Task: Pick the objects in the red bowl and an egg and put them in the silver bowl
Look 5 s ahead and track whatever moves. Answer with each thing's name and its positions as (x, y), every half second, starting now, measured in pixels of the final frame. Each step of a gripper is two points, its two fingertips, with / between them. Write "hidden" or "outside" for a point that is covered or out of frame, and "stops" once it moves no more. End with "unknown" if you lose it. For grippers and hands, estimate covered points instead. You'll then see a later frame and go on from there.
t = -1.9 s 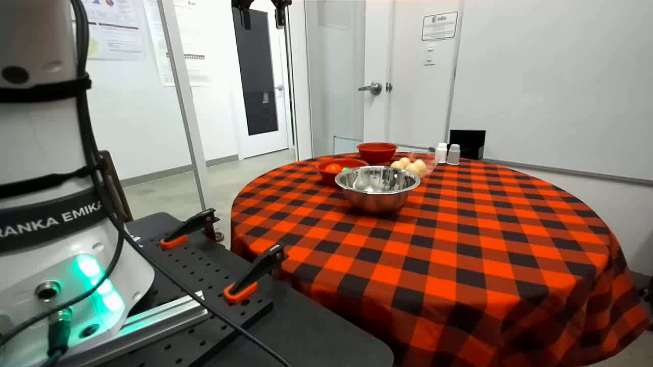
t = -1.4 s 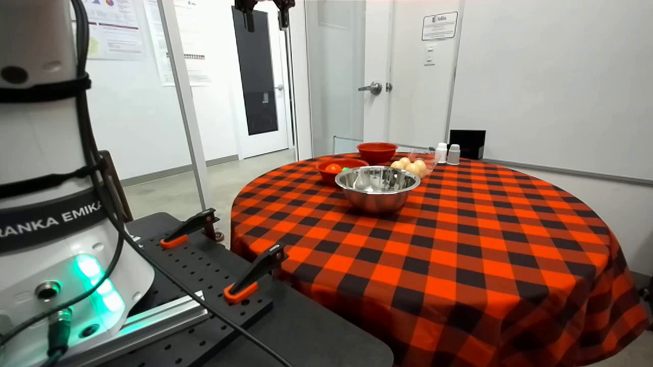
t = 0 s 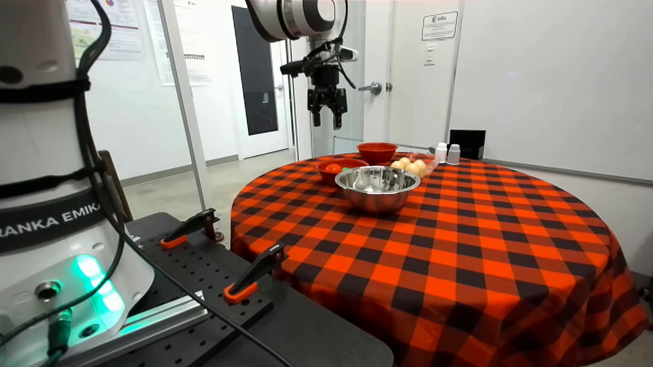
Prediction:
red toy tomato: (334, 171) (334, 171) (334, 171) (334, 171) (334, 171) (334, 171) (334, 171) (334, 171) (330, 173) (330, 170) (337, 151)
gripper: (338, 130)/(319, 127) (343, 138)/(324, 135) (348, 151)/(331, 148) (344, 162)/(330, 160) (345, 161)/(331, 159) (342, 165)/(330, 162) (337, 168)/(326, 166) (335, 170)/(324, 169) (333, 182)/(325, 180) (333, 180)/(328, 179) (341, 157)/(335, 156)

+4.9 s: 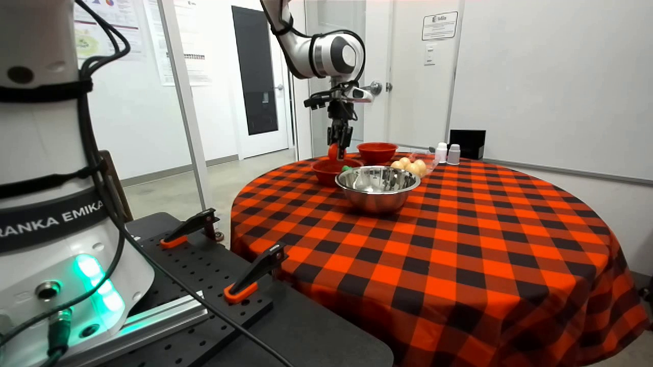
red toy tomato: (336, 153) (346, 142) (354, 144) (360, 136) (369, 154) hidden hidden (353, 191) hidden hidden hidden
silver bowl: (377, 190) (377, 190) (377, 190) (377, 190) (377, 190) (375, 189) (372, 189) (363, 187) stops
gripper: (340, 162)/(334, 160) (353, 152)/(346, 152) (361, 154)/(354, 153) (368, 146)/(360, 146) (380, 163)/(372, 165) (372, 177)/(363, 177) (367, 205)/(358, 201) (365, 195)/(350, 188) (380, 160)/(363, 154) (367, 116)/(348, 112) (348, 118)/(328, 114)

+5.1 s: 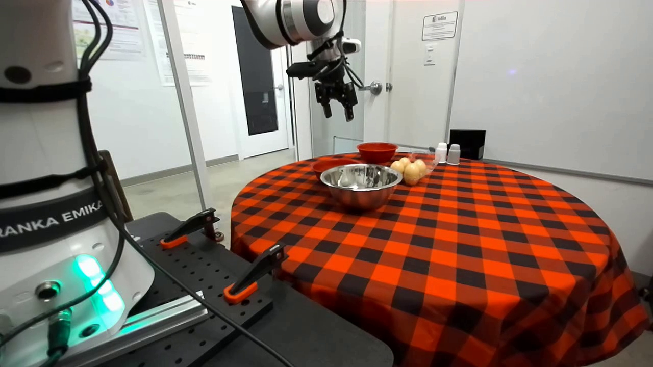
green toy vegetable: hidden hidden hidden hidden hidden hidden hidden hidden (356, 147) (353, 132) (356, 139)
gripper: (350, 121)/(330, 118) (354, 146)/(337, 144) (349, 154)/(333, 151) (349, 161)/(333, 159) (350, 167)/(334, 164) (349, 174)/(333, 170) (347, 178)/(337, 176) (345, 175)/(341, 174) (350, 164)/(347, 163) (348, 131)/(344, 130) (352, 140)/(348, 140)

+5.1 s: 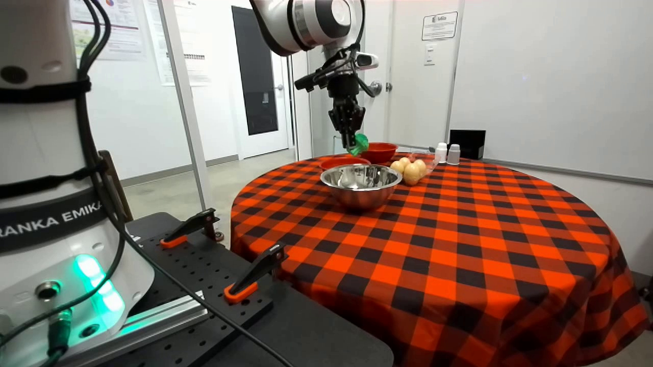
green toy vegetable: (358, 145) (352, 167) (352, 187) stops
gripper: (352, 149)/(348, 148) (345, 170)/(341, 170) (349, 179)/(342, 178) (359, 173)/(341, 171) (367, 140)/(345, 139) (382, 122)/(358, 123) (393, 136)/(369, 136) (398, 148)/(376, 147) (405, 174)/(386, 170) (406, 161)/(388, 157) (404, 163)/(388, 159)

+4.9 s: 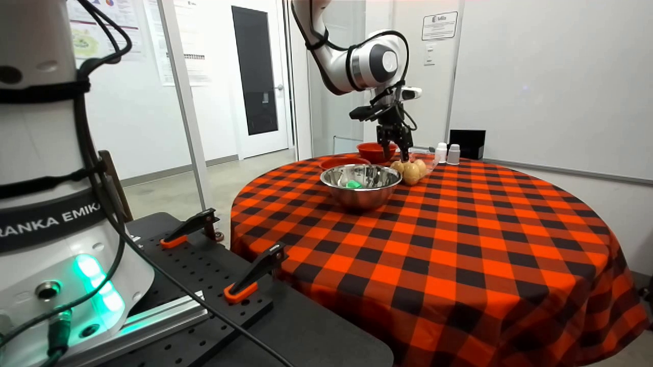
egg: (397, 168) (397, 168) (397, 168) (398, 170) (398, 170) (402, 163) (400, 144) (380, 132) (369, 134) (359, 156) (363, 169)
gripper: (404, 162)/(388, 158) (403, 166)/(388, 162) (403, 170)/(389, 166) (402, 173)/(391, 170) (401, 173)/(393, 171) (403, 164)/(395, 162) (404, 145)/(396, 143) (382, 133)/(374, 131) (373, 134)/(363, 133) (363, 157)/(352, 156) (367, 170)/(356, 170)

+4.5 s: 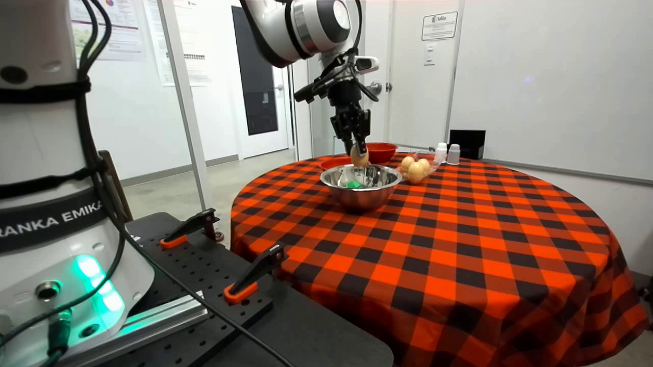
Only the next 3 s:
egg: (359, 155) (363, 168) (367, 181) (367, 185) stops
gripper: (363, 155)/(353, 155) (366, 171)/(355, 172) (372, 181)/(361, 182) (376, 184)/(358, 184) (375, 154)/(353, 154) (358, 121)/(336, 118) (345, 86)/(316, 88)

